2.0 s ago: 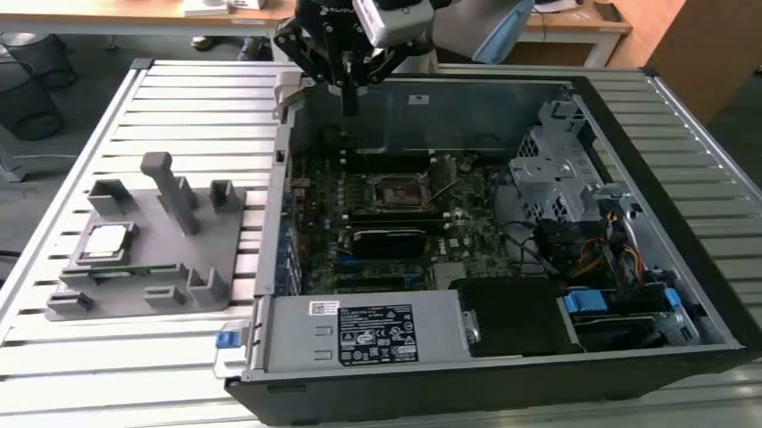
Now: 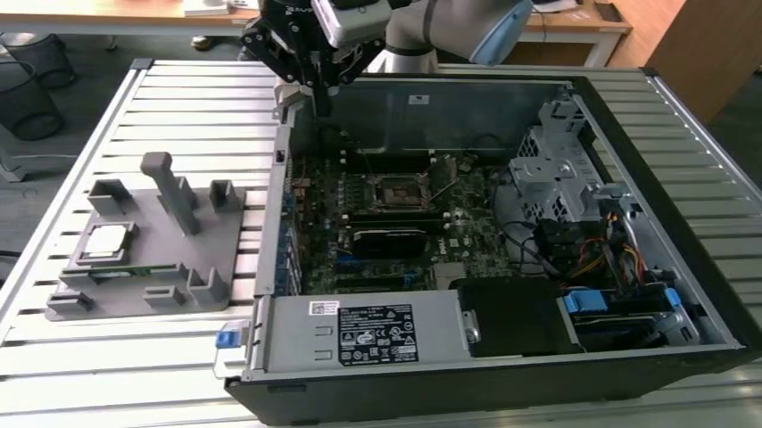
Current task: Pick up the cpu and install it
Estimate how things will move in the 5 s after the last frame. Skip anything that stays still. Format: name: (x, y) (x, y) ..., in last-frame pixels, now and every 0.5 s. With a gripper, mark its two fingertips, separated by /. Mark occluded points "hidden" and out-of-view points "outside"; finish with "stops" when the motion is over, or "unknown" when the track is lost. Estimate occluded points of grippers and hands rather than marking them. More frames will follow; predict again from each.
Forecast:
gripper: (326, 120)/(325, 120) (313, 121)/(313, 121) (302, 121)/(302, 121) (293, 121)/(292, 121) (285, 121)/(284, 121) (277, 121)/(277, 121) (270, 122)/(269, 122) (263, 122)/(262, 122) (256, 122)/(255, 122) (248, 123)/(247, 123) (240, 123)/(239, 123)

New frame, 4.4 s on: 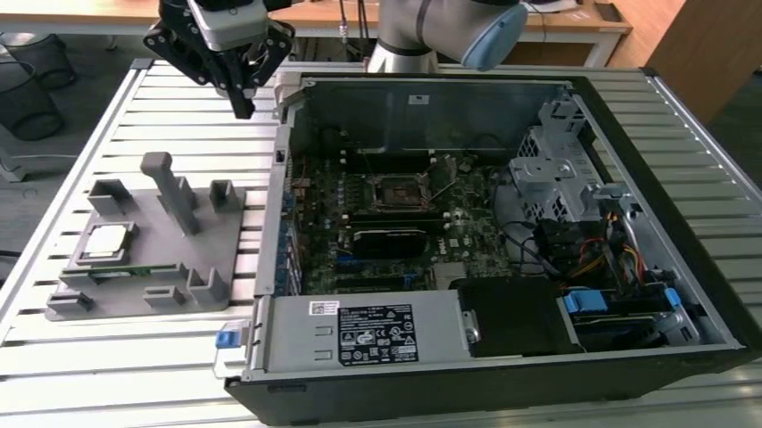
gripper: (249, 123)/(249, 123) (242, 123)/(241, 123) (234, 123)/(233, 123) (226, 124)/(225, 124) (218, 124)/(217, 124) (210, 124)/(209, 124) (202, 125)/(201, 125) (194, 125)/(193, 125) (188, 126)/(187, 126) (182, 130)/(182, 130) (169, 134)/(168, 134)

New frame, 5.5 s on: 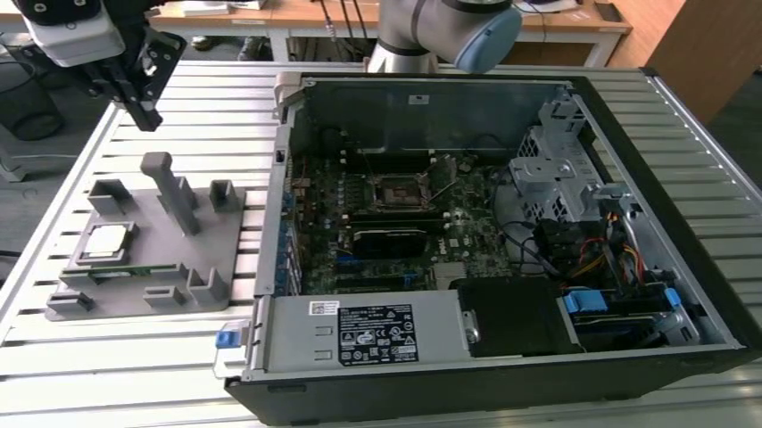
gripper: (157, 134)/(156, 134) (144, 135)/(143, 135) (132, 136)/(131, 136) (122, 136)/(121, 136) (109, 137)/(108, 137) (93, 138)/(92, 138) (73, 139)/(72, 139) (52, 140)/(51, 140) (37, 141)/(36, 141) (27, 142)/(27, 142) (25, 143)/(24, 143)

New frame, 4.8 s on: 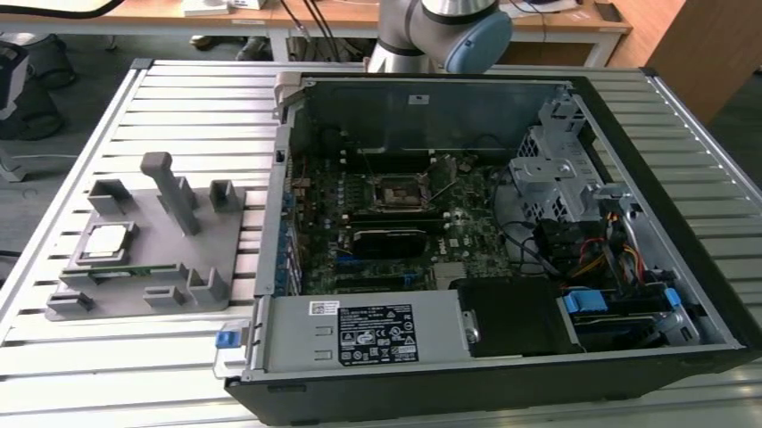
gripper: (25, 143)/(24, 143) (24, 143)/(24, 143) (27, 146)/(26, 146) (30, 150)/(29, 150) (33, 154)/(31, 154) (44, 157)/(25, 157) (55, 159)/(18, 161) (62, 163)/(18, 166) (64, 166)/(20, 170) (68, 172)/(25, 175) (71, 177)/(28, 181)

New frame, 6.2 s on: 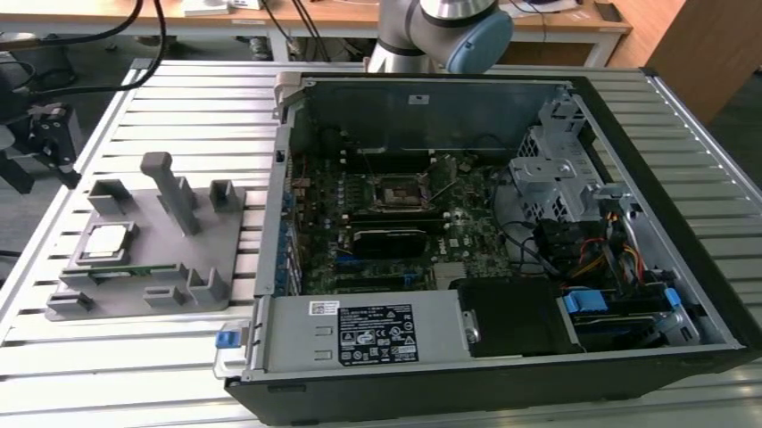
gripper: (80, 190)/(39, 194) (86, 195)/(45, 199) (87, 200)/(46, 204) (91, 205)/(51, 209) (99, 209)/(53, 213) (105, 213)/(55, 217) (108, 218)/(59, 221) (110, 220)/(62, 224) (112, 223)/(64, 226) (115, 226)/(68, 230) (117, 229)/(71, 232)

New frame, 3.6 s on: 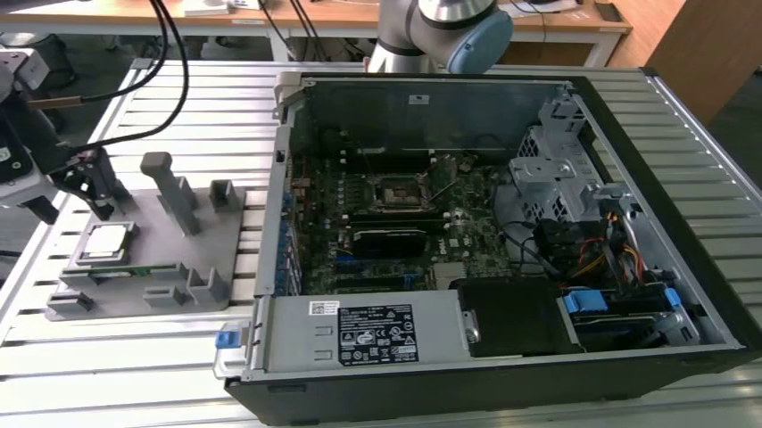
gripper: (110, 221)/(62, 224) (113, 224)/(65, 227) (115, 227)/(68, 230) (118, 230)/(71, 233) (120, 233)/(74, 236) (125, 236)/(74, 239) (128, 240)/(78, 243) (129, 240)/(79, 244) stops

